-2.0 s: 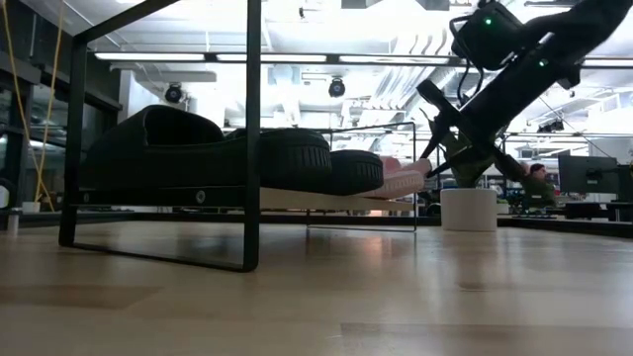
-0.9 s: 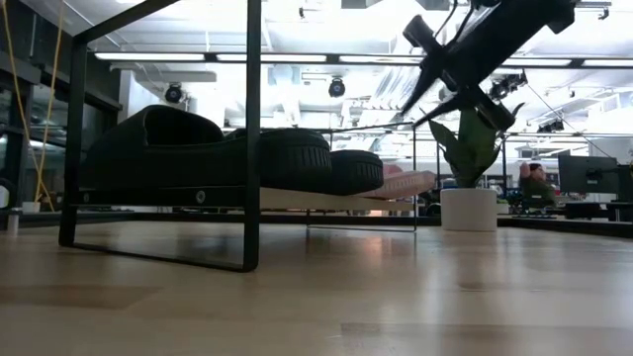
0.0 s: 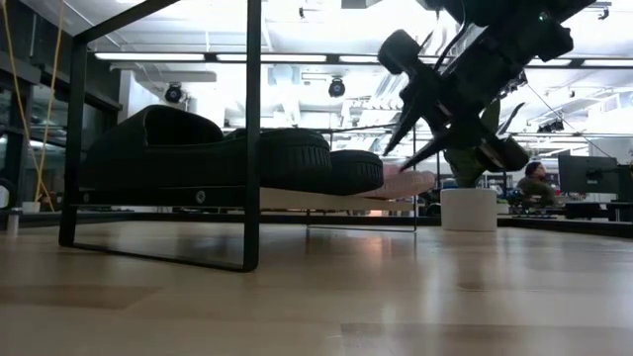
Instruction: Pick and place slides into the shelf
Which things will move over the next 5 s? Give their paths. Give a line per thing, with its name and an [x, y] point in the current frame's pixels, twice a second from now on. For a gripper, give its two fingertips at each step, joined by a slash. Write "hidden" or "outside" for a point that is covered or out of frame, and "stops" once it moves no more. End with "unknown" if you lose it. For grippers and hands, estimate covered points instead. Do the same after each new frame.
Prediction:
robot's left gripper: outside outside outside [225, 45]/[226, 39] [199, 135]/[199, 129] [215, 156]/[217, 153] [216, 174]/[218, 170] [232, 175]/[235, 172] stops
robot's right gripper: [383, 158]/[396, 170] [385, 170]/[397, 181] [353, 125]/[362, 139] [369, 145]/[380, 158] [369, 140]/[379, 153] [370, 141]/[381, 154] [378, 151]/[389, 163] [390, 163]/[402, 174] [398, 173]/[410, 183] [400, 178]/[412, 187] [402, 180]/[414, 188]

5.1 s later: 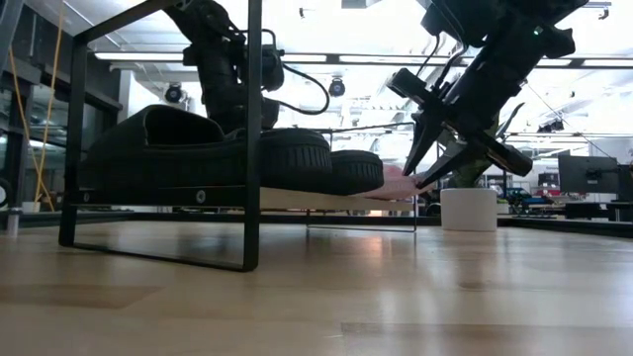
robot's left gripper: [237, 174]/[240, 171] [225, 176]/[227, 173] [208, 163]/[209, 160] [213, 52]/[214, 46] [172, 14]/[171, 9] outside outside outside outside [166, 1]/[166, 1] [167, 28]/[167, 28]
robot's right gripper: [402, 180]/[414, 189] [399, 177]/[416, 189] [423, 146]/[439, 158] [429, 52]/[436, 68] [452, 53]/[452, 54] outside outside outside outside outside outside

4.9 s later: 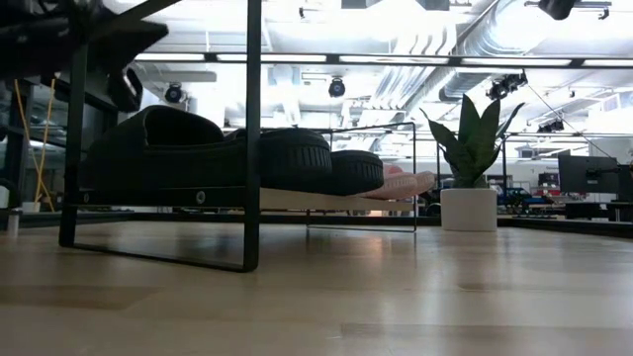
robot's left gripper: [167, 21]/[167, 21] [161, 43]/[161, 43] [151, 60]/[151, 60] [138, 56]/[138, 56] [139, 64]/[139, 64] stops
robot's right gripper: outside outside outside outside outside outside outside outside [498, 34]/[498, 34] [497, 50]/[497, 50] [494, 92]/[494, 92]

